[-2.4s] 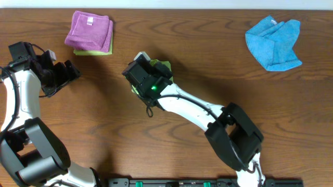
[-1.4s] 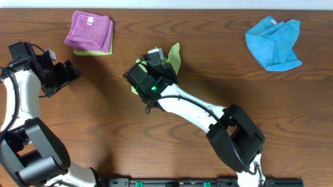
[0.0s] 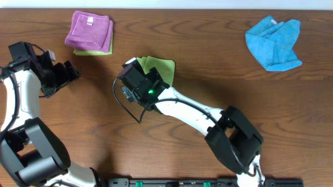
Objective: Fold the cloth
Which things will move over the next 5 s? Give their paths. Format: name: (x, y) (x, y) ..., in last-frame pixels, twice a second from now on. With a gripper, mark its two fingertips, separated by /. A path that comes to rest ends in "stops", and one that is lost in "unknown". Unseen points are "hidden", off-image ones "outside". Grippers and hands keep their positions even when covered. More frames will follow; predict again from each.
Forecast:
light green cloth: (153, 76) (153, 76) (153, 76) (153, 76) (153, 76) (153, 76) (155, 76) (156, 76) (156, 76) (153, 69) (153, 72)
robot's left gripper: (61, 86)/(79, 74) (77, 83)/(96, 74) (126, 60)/(145, 66) (136, 63)/(153, 69) (141, 63)/(157, 69) (139, 64)/(156, 70) (146, 63)/(161, 67) (148, 64)/(152, 65) (149, 64)/(150, 64) (145, 56)/(146, 56) (145, 62)/(146, 62)
robot's right gripper: (129, 88)/(151, 75) (156, 77)/(179, 73) (187, 56)/(212, 62) (200, 56)/(227, 59) stops

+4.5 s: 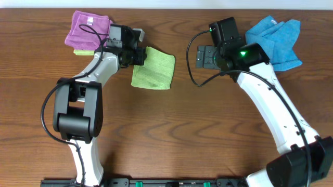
robot's left gripper: (145, 56)/(146, 56) (145, 62)/(146, 62) (131, 60)/(146, 63) (135, 58)/(150, 61) (139, 58)/(153, 60) (144, 58)/(144, 59) (142, 60)/(143, 60) (139, 56)/(139, 56) (131, 61)/(131, 61) (119, 54)/(139, 57) (102, 74)/(125, 76)
robot's right gripper: (201, 56)/(229, 59) (201, 55)/(229, 58) (201, 55)/(229, 58) (201, 55)/(229, 58) (201, 55)/(229, 58) (201, 55)/(229, 58) (201, 55)/(229, 58) (201, 55)/(229, 58) (201, 54)/(229, 56) (201, 54)/(228, 56) (209, 60)/(238, 61)

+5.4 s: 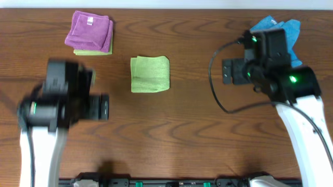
robot's left gripper: (77, 104)/(106, 105) (90, 135)/(115, 129) (91, 125)/(116, 120) (90, 125)/(114, 119) (90, 125)/(114, 119) (90, 126)/(114, 119) (90, 129)/(114, 122) (90, 129)/(114, 122) (92, 132)/(112, 119) (139, 103)/(145, 82) (148, 108)/(148, 86)
robot's right gripper: (224, 68)/(254, 65) (224, 98)/(252, 92) (230, 122)/(259, 114) (243, 126)/(272, 129) (240, 125)/(272, 121) (238, 138)/(269, 131) (236, 140)/(266, 132) stops

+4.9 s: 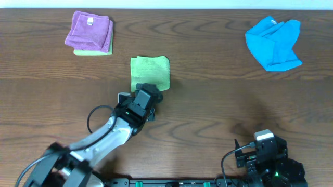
light green cloth: (150, 74) (149, 73) (149, 72) (143, 59) (93, 19) (81, 1) (79, 3) (85, 6) (88, 20) (88, 25) (87, 26)
robot's left gripper: (150, 107)/(150, 85) (151, 98)/(150, 77) (150, 85)/(150, 84) (144, 53)/(143, 52) (91, 12)/(90, 11) outside outside outside (91, 24)/(91, 23) (86, 26)/(87, 26) (84, 35)/(88, 28)

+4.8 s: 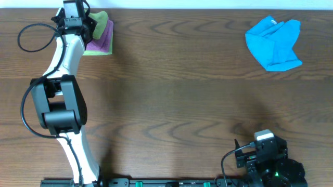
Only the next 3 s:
robot's left gripper: (85, 28)/(85, 27) (81, 43)/(92, 24) (71, 39)/(81, 16) (80, 23)/(87, 2) (85, 28)/(91, 8) (56, 43)/(70, 19) (55, 110)/(84, 100)

